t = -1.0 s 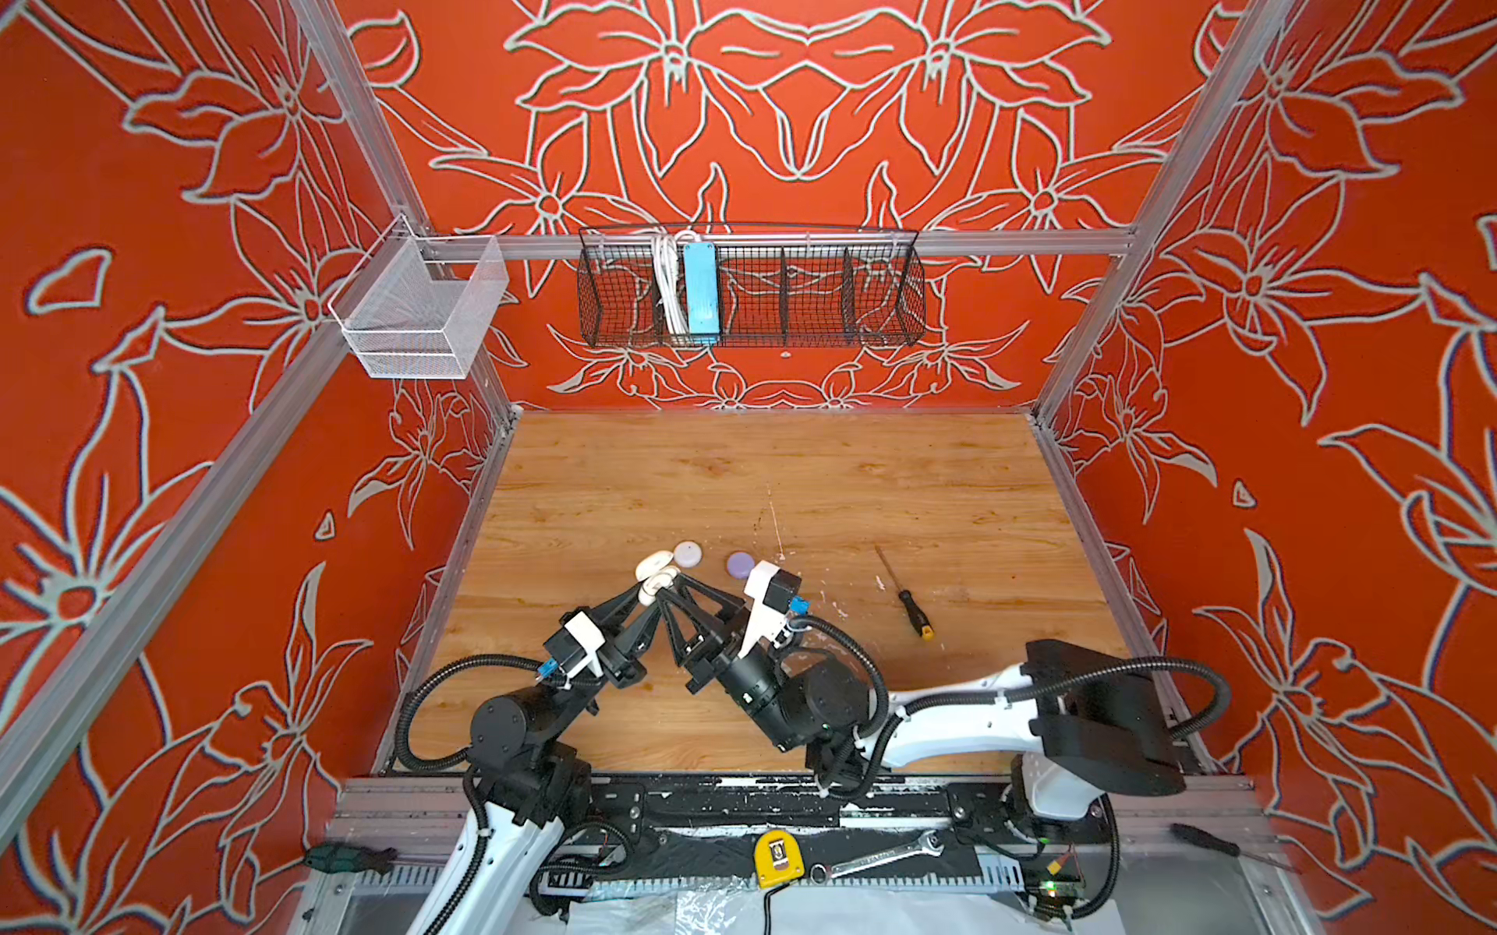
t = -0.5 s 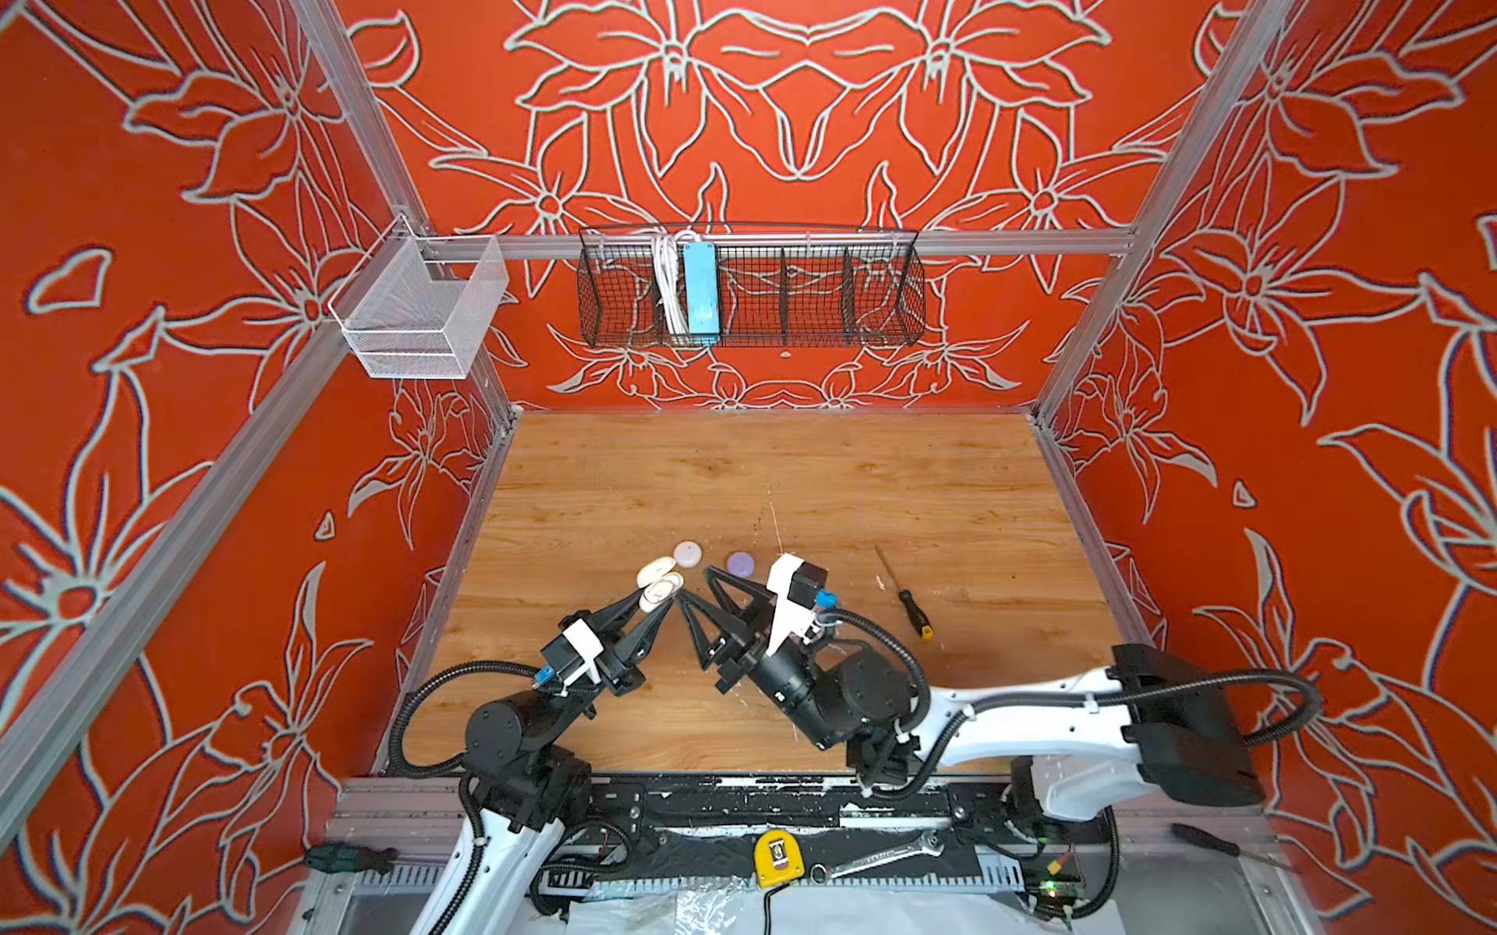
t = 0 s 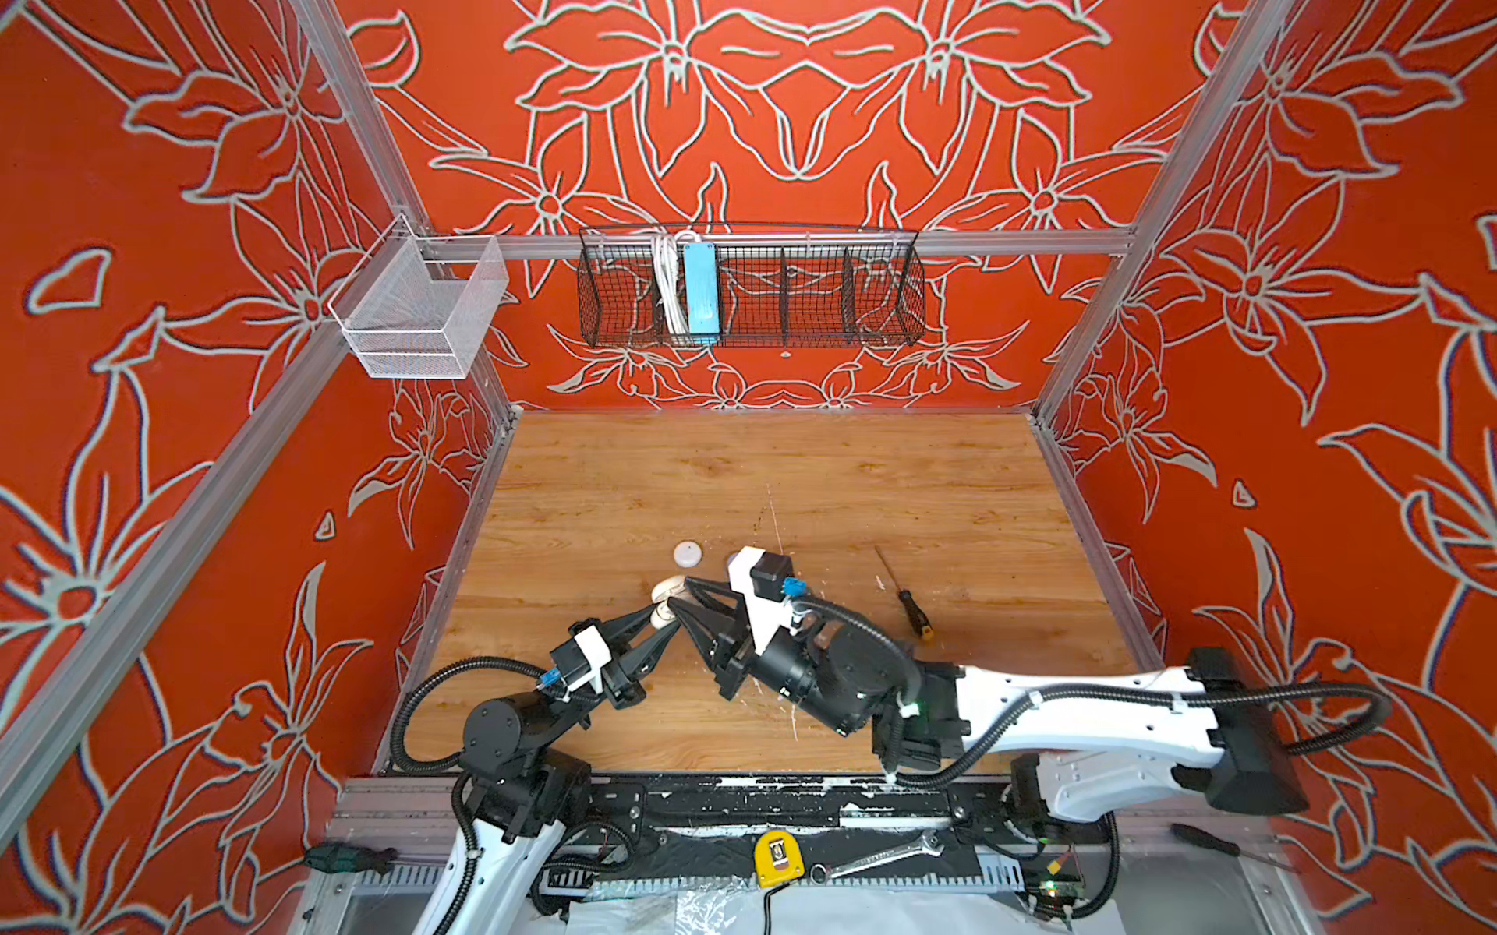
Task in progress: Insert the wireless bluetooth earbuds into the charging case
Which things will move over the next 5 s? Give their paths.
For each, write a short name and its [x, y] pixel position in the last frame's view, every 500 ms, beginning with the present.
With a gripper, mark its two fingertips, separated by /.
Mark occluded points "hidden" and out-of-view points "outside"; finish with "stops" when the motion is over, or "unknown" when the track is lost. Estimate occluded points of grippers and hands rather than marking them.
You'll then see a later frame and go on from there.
white earbud charging case: [669, 598] [678, 598] [687, 605] [713, 640] [736, 664] [741, 662] [726, 590] [757, 591] [805, 601] hidden [805, 603]
left gripper: [660, 605]/[676, 619] [667, 607]/[683, 622] [677, 612]/[692, 629] [708, 640]/[716, 661] [731, 656]/[734, 681] [737, 649]/[739, 675] [718, 585]/[730, 601] [752, 585]/[762, 605] [805, 591]/[812, 615] [811, 586]/[822, 613] [744, 551]/[765, 553]
right gripper: [669, 601]/[685, 582] [666, 610]/[681, 594] [684, 602]/[699, 585] [729, 580]/[751, 555] [730, 613]/[750, 582] [738, 632]/[758, 604] [831, 579]/[863, 563] [938, 564]/[971, 560] [973, 584]/[1003, 580] [960, 553]/[990, 548] [952, 551]/[982, 548]

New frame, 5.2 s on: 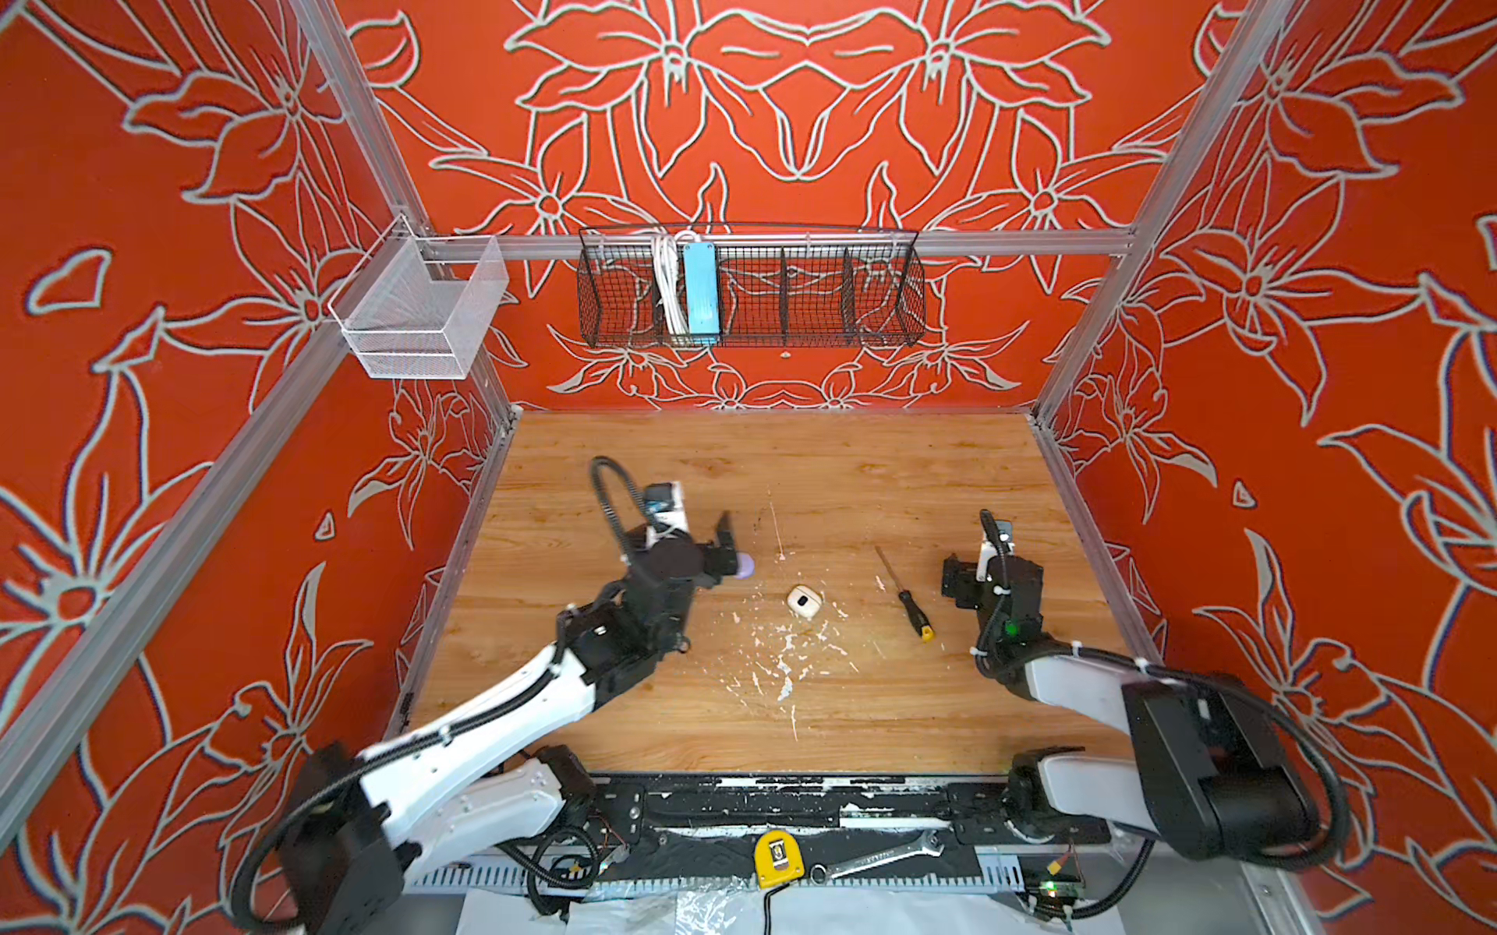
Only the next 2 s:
left gripper: [697, 528]/[725, 514] [589, 570]/[618, 566] [607, 560]/[633, 558] stops

